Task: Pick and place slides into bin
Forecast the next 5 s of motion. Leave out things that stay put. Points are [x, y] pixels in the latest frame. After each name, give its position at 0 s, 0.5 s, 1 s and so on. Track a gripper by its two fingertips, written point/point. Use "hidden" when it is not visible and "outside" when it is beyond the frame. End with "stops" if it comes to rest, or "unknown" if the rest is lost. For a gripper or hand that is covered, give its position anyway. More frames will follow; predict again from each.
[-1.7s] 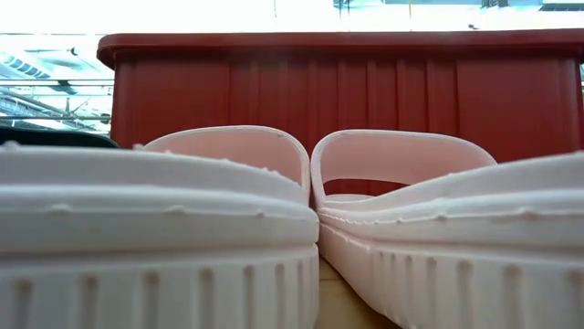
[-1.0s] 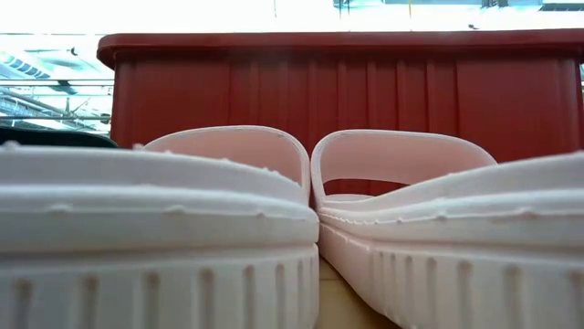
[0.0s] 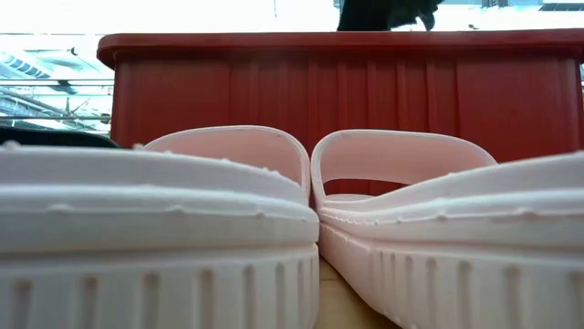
red plastic bin: [350, 130] [350, 130] [350, 130] [350, 130] [350, 130] [350, 130] [350, 130] [360, 130] [373, 129] [380, 129] [380, 129]
black robot gripper: [333, 90]/[345, 86] [377, 102]/[391, 100] [422, 114]/[436, 114] [440, 133]/[456, 133] [447, 142]/[464, 142] [447, 151]/[462, 151] [447, 153]/[460, 153] [452, 153]/[464, 153] [465, 146]/[476, 146] [467, 131]/[479, 131] [447, 99]/[461, 99]

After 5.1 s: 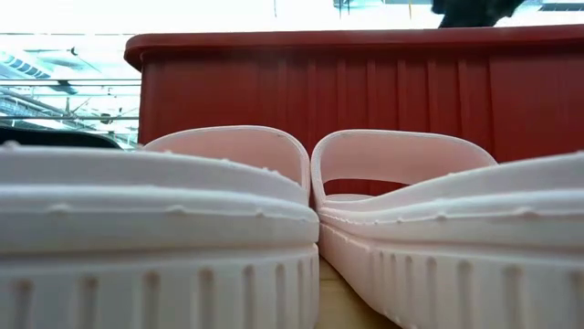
red plastic bin: [380, 129] [380, 129] [359, 129] [339, 130] [323, 130] stops
black robot gripper: [443, 91]/[456, 91] [506, 101]/[520, 101] [504, 109]/[518, 109] [502, 117]/[515, 117] [495, 115]/[508, 115] [463, 67]/[475, 66] [418, 5]/[427, 2] outside outside outside outside

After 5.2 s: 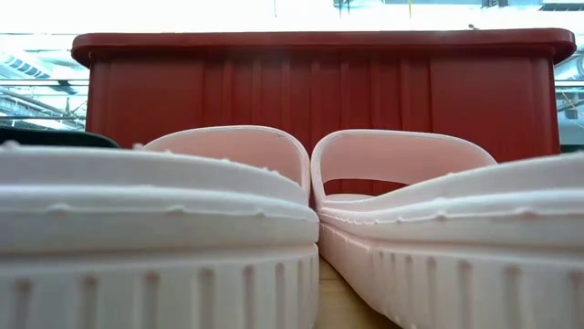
pink slide sandal: [458, 232] [458, 232] [458, 232] [458, 232] [462, 232] [465, 226] [464, 224] [461, 127] [329, 22] hidden [253, 1]
pink slide sandal: [160, 234] [160, 234] [160, 234] [160, 234] [165, 234] [217, 237] [236, 238] [215, 238] [210, 239] stops
black robot gripper: outside outside outside [435, 113]/[390, 110] [428, 145]/[389, 136] [400, 178]/[379, 166] [387, 180]/[379, 172] [388, 118]/[383, 113] outside outside outside

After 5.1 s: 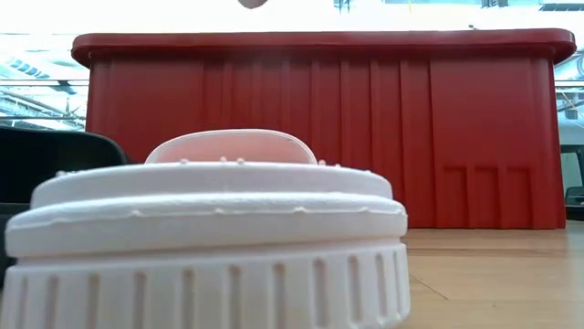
pink slide sandal: [253, 1] [334, 28] hidden hidden hidden hidden hidden hidden hidden hidden hidden
black robot gripper: outside [352, 35]/[349, 31] [352, 86]/[348, 82] [355, 129]/[351, 125] [350, 155]/[346, 152] [346, 173]/[342, 170] [348, 185]/[344, 181] [350, 190]/[345, 186] [352, 191]/[344, 184] [351, 184]/[342, 177] [350, 168]/[341, 162]

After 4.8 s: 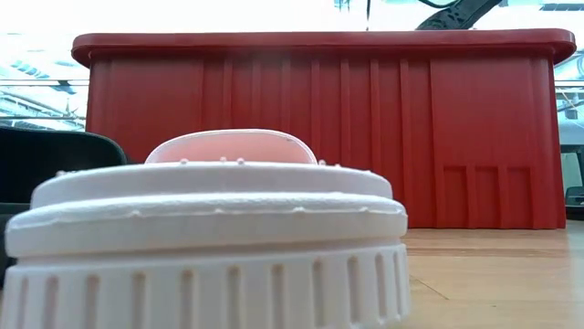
pink slide sandal: [210, 239] [210, 239] [210, 239] [210, 239] [210, 239] [210, 239] [210, 239] [210, 239] [210, 239] [210, 239] [244, 229]
black robot gripper: [350, 179]/[341, 173] [356, 134]/[349, 129] [342, 47]/[345, 44] outside outside outside outside outside outside [285, 70]/[305, 62] [278, 124]/[297, 117]

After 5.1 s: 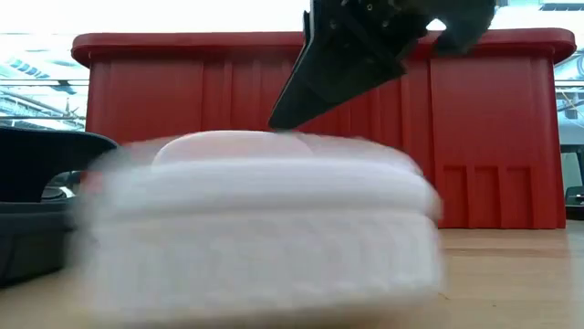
pink slide sandal: [256, 225] [280, 236] [297, 211] [286, 165] [274, 118] [263, 71] hidden hidden hidden hidden hidden
black robot gripper: [275, 127]/[294, 122] [273, 151]/[290, 143] [272, 165]/[281, 162] outside outside outside outside outside outside outside outside

